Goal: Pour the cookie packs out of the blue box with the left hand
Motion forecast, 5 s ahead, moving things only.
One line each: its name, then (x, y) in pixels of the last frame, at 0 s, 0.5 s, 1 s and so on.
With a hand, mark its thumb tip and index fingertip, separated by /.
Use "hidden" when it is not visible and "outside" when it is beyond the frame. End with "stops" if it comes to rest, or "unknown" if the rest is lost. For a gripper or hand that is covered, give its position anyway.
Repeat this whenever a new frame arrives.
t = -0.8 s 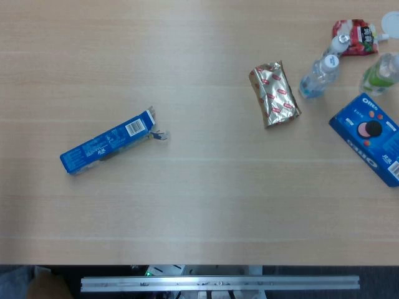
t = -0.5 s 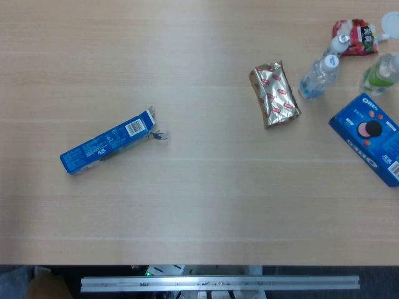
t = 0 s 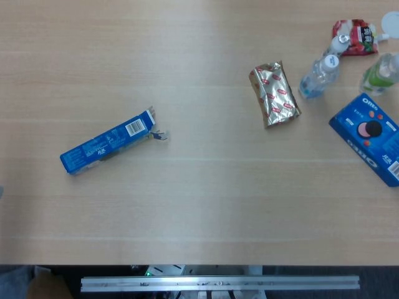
long blue cookie box: (108, 142) (108, 142) (108, 142) (108, 142) (108, 142) (108, 141) (109, 137) (112, 128) (118, 127) (118, 126) (112, 126)
left robot hand: (2, 189)/(0, 130) (34, 191)/(32, 130) (70, 190)/(74, 128) (83, 186)/(86, 127) (87, 178)/(89, 127) (85, 169)/(85, 133) (85, 164)/(84, 134) (83, 153)/(85, 123) (85, 143)/(94, 117) (88, 137)/(102, 115) (87, 137)/(104, 117)

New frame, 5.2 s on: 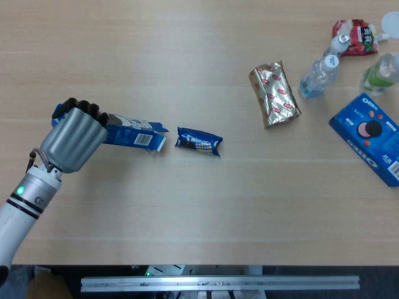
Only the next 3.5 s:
long blue cookie box: (108, 127) (92, 118) (95, 119) (81, 115) (85, 116) (94, 115) (85, 112) (79, 116)
left robot hand: (86, 138)/(104, 120) (75, 129)/(91, 111) (76, 131)/(93, 114) (61, 128)/(76, 110) (50, 132)/(62, 106) (62, 140)/(67, 107) (61, 137)/(60, 105) (61, 140)/(57, 89)

